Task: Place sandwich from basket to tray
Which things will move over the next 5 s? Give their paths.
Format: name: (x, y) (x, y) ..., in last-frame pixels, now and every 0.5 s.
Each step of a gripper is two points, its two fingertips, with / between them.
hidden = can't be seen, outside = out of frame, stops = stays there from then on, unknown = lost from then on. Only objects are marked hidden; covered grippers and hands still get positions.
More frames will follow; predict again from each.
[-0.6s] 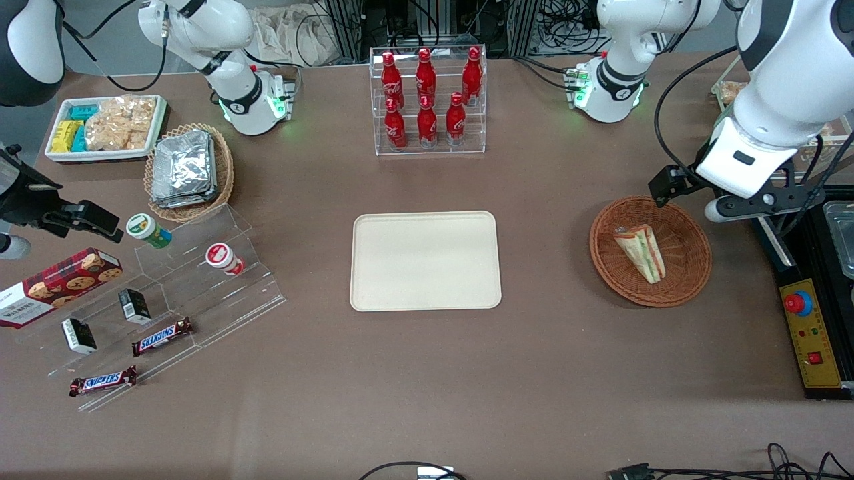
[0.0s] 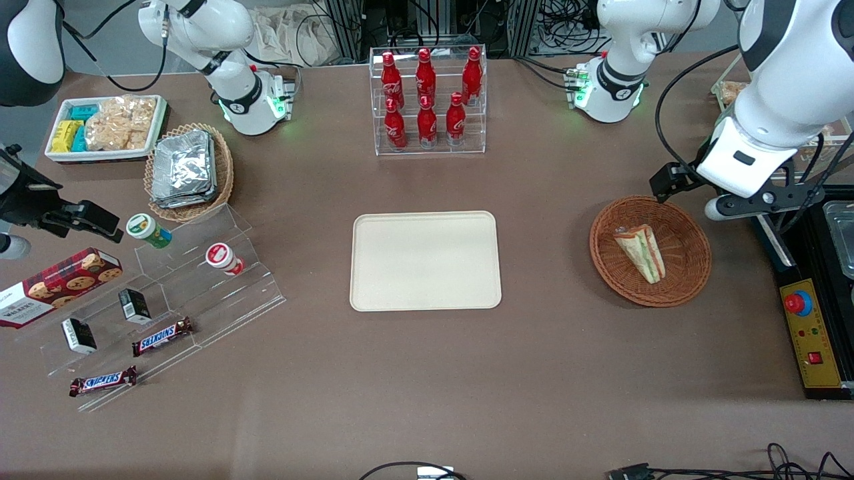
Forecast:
wrapped triangular sandwich: (642, 252) (642, 252) (642, 252) (642, 252) (642, 252) (642, 252) (664, 232) (655, 214) (606, 218) (516, 250) (481, 265)
gripper: (660, 199)/(714, 190) (666, 206)/(717, 195) (646, 228)/(687, 215) (636, 240)/(671, 227) (623, 247)/(655, 235) (631, 245)/(645, 240) (652, 224)/(661, 221) (690, 186)/(702, 183) (574, 185)/(588, 183) (482, 215)/(494, 214) (472, 253)/(482, 253)

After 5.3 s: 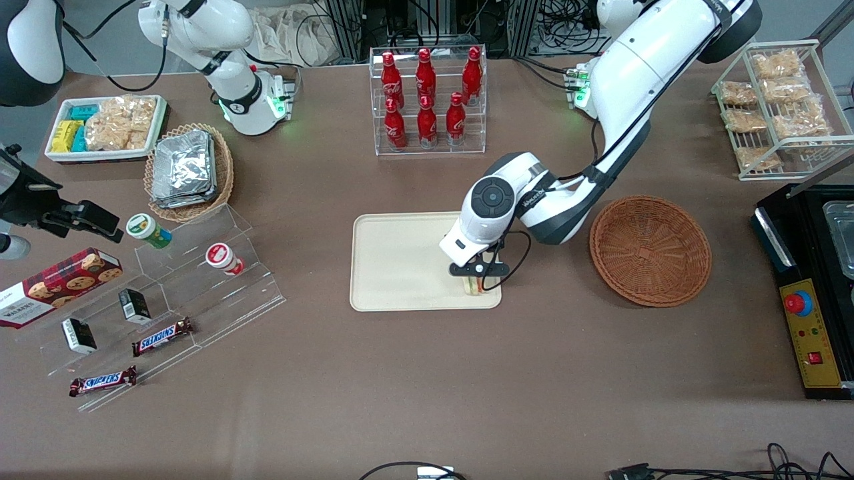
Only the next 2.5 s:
gripper: (466, 252)/(475, 252) (466, 252)/(480, 252) (457, 250)/(492, 250) (485, 236)/(527, 231) (611, 225)/(661, 217) (717, 220)/(770, 214)

